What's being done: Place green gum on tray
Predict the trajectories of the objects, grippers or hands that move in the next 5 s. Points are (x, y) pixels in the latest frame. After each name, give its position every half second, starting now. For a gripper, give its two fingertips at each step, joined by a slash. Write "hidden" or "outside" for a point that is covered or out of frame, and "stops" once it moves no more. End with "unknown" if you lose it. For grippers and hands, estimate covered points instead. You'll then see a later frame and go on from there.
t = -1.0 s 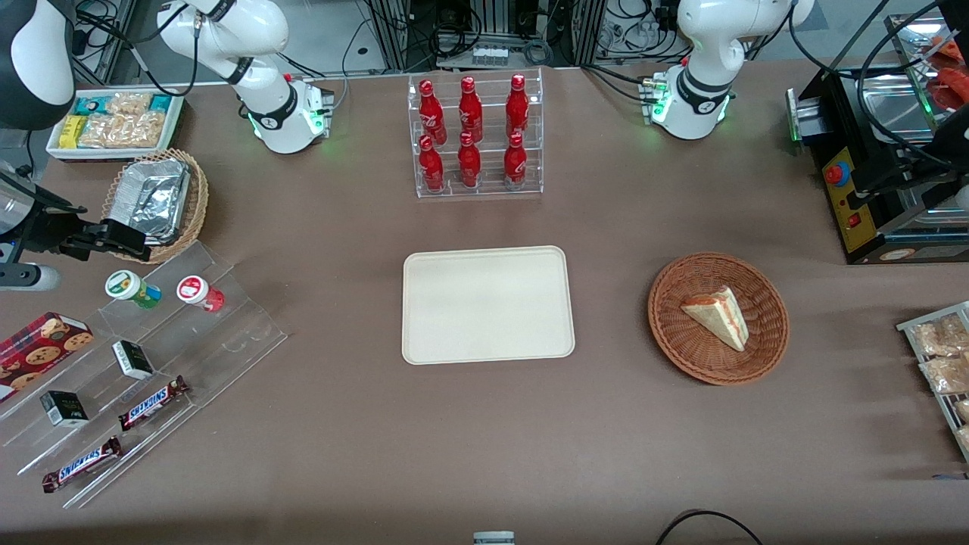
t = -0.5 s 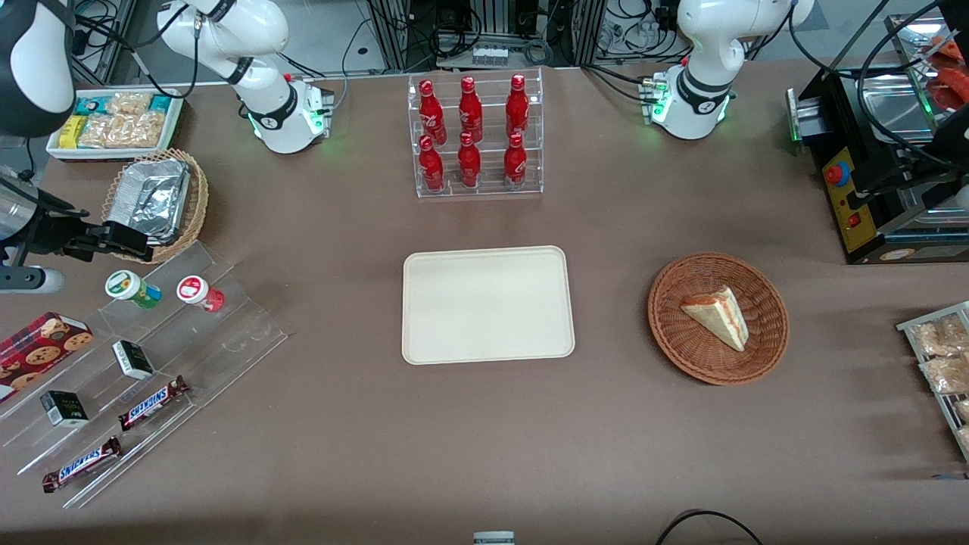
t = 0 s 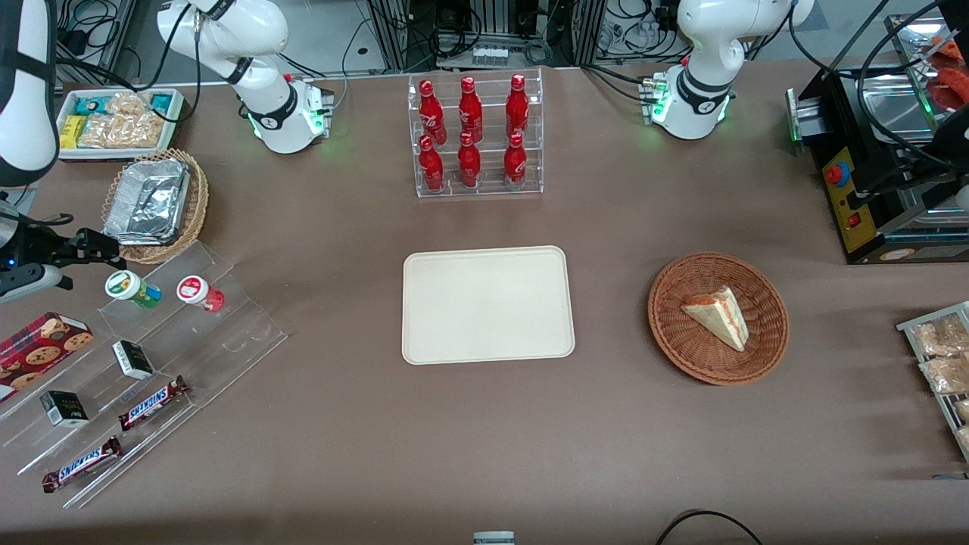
gripper: (74, 284)/(123, 266) (87, 293)/(132, 270) (99, 292)/(142, 269) (102, 295)/(146, 273) (115, 293)/(142, 279) (99, 297)/(128, 281) (156, 284)/(186, 268) (307, 265)/(338, 256) (409, 284)/(438, 281) (460, 292)/(486, 290) (468, 294)/(493, 293)

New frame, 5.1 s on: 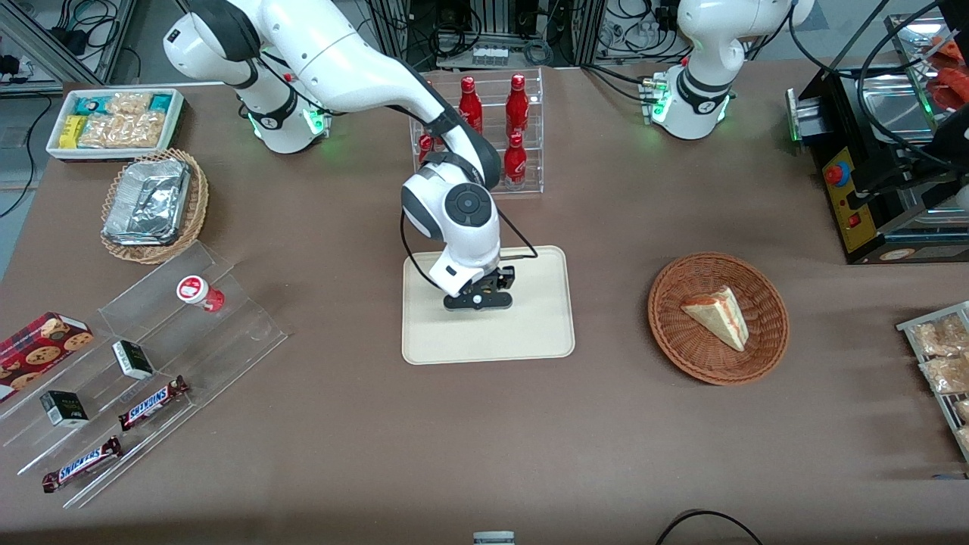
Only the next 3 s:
gripper: (469, 293)/(494, 292) (474, 288)/(499, 287) (464, 295)/(505, 294) (393, 286)/(441, 285) (269, 240)/(323, 241) (148, 233)/(203, 231) (92, 238)/(146, 235)

